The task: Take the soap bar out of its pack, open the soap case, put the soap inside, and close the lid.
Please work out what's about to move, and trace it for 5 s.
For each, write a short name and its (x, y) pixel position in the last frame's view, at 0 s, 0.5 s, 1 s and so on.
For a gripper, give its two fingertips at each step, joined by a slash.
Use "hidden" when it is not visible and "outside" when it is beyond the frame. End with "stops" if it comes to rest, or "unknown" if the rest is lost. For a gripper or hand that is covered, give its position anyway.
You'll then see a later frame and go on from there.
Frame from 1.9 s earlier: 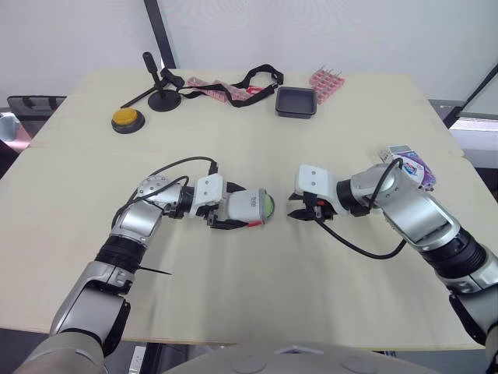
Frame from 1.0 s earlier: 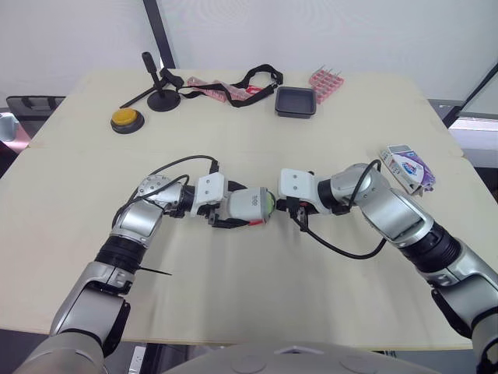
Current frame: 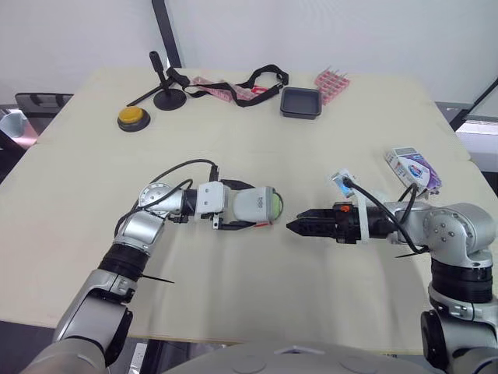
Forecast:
white soap case body: (253, 205) (260, 206) (264, 208) (265, 208) (273, 208) (286, 209) (294, 203) (293, 200) (290, 200) stops
green soap bar: (261, 205) (269, 206) (272, 207) (274, 207) (281, 207) (294, 207) (302, 202) (301, 199) (298, 199) stops
left gripper: (257, 189)/(257, 224) (265, 190)/(264, 226) (269, 191)/(267, 227) (270, 191)/(269, 228) (263, 189)/(263, 225) (252, 186)/(252, 222) (260, 180)/(263, 214) (277, 178)/(282, 213) (288, 181)/(291, 215) (291, 182)/(294, 211) (292, 183)/(294, 211)
right gripper: (296, 216)/(286, 226) (280, 210)/(266, 219) (273, 210)/(259, 220) (271, 211)/(259, 221) (277, 208)/(269, 221) (288, 203)/(284, 223) (296, 193)/(295, 217) (296, 189)/(296, 212) (294, 189)/(295, 213) stops

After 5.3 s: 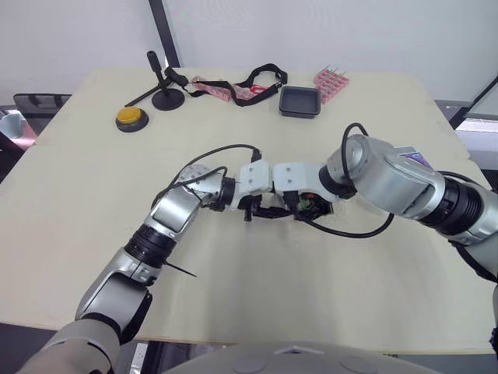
white soap case body: (288, 203) (281, 209) (275, 215) (274, 221) (276, 221) (279, 221) (282, 225) (282, 225) (282, 223) (281, 222) (282, 216)
green soap bar: (296, 201) (284, 207) (276, 212) (275, 218) (277, 218) (280, 218) (283, 222) (283, 222) (282, 220) (282, 219) (283, 213)
white soap case lid: (374, 199) (374, 199) (374, 199) (374, 199) (374, 199) (374, 199) (374, 199) (374, 199) (374, 199) (373, 199) (357, 185)
left gripper: (291, 185)/(293, 213) (282, 195)/(285, 219) (273, 202)/(278, 225) (271, 207)/(276, 231) (273, 207)/(278, 232) (276, 206)/(281, 231) (279, 211)/(284, 236) (279, 210)/(284, 236) (279, 209)/(284, 234) (279, 209)/(284, 233) (280, 203)/(285, 227)
right gripper: (291, 191)/(293, 218) (286, 191)/(287, 225) (294, 203)/(291, 238) (345, 195)/(334, 228) (433, 219)/(407, 239) (436, 193)/(421, 221) (382, 182)/(370, 208) (376, 183)/(367, 209) (376, 186)/(370, 211) (376, 188)/(372, 209) (362, 175)/(358, 197)

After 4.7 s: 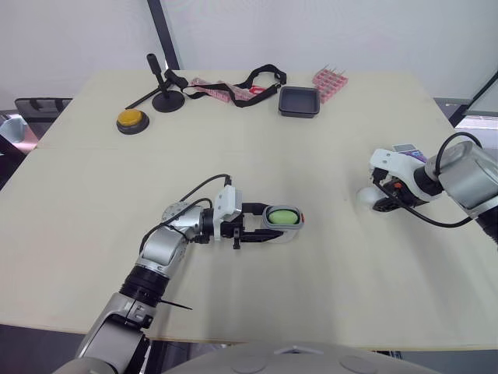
white soap case body: (281, 222) (282, 213) (286, 209) (284, 211) stops
green soap bar: (282, 219) (284, 210) (288, 205) (286, 206) hidden hidden hidden hidden hidden hidden hidden
white soap case lid: (373, 198) (349, 179) (303, 187) (293, 197) (288, 198) (286, 199) (287, 199) (290, 200) stops
left gripper: (279, 209)/(283, 233) (280, 200)/(286, 224) (284, 195)/(290, 217) (284, 197)/(289, 219) stops
right gripper: (376, 188)/(372, 208) (355, 169)/(352, 192) (307, 175)/(307, 199) (296, 185)/(299, 209) (291, 185)/(294, 209) (289, 186)/(291, 209) (289, 186)/(293, 216) (295, 186)/(300, 225) (306, 187)/(309, 223) (327, 199)/(328, 221) (326, 202)/(326, 207)

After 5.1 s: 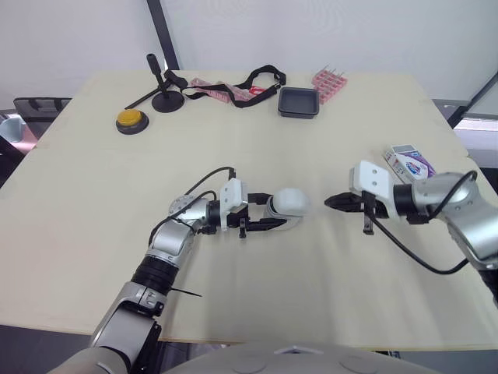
right gripper: (324, 202)/(324, 203) (311, 208)/(311, 210) (309, 207)/(309, 210) (308, 203)/(308, 206) (307, 202)/(307, 204) (306, 201)/(306, 203) (305, 200)/(305, 203) (299, 186)/(299, 188) (287, 191)/(287, 194) (283, 195)/(283, 198) (281, 198)/(281, 200)

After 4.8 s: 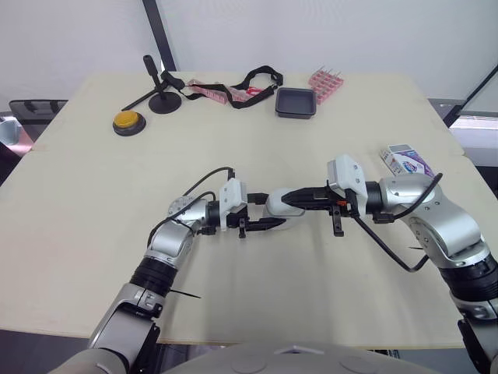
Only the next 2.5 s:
white soap case body: (282, 213) (282, 213) (282, 213) (275, 226) (270, 232) (267, 229)
white soap case lid: (286, 203) (286, 203) (286, 201) (278, 204) (272, 206) (271, 205)
left gripper: (281, 198)/(286, 221) (282, 198)/(287, 221) (281, 197)/(286, 219) (276, 211)/(281, 221) (272, 219)/(277, 222) (271, 217)/(275, 220)
right gripper: (281, 198)/(281, 200) (281, 198)/(281, 200) (299, 178)/(297, 186) (314, 191)/(310, 218) (324, 199)/(319, 238) (325, 200)/(321, 238)

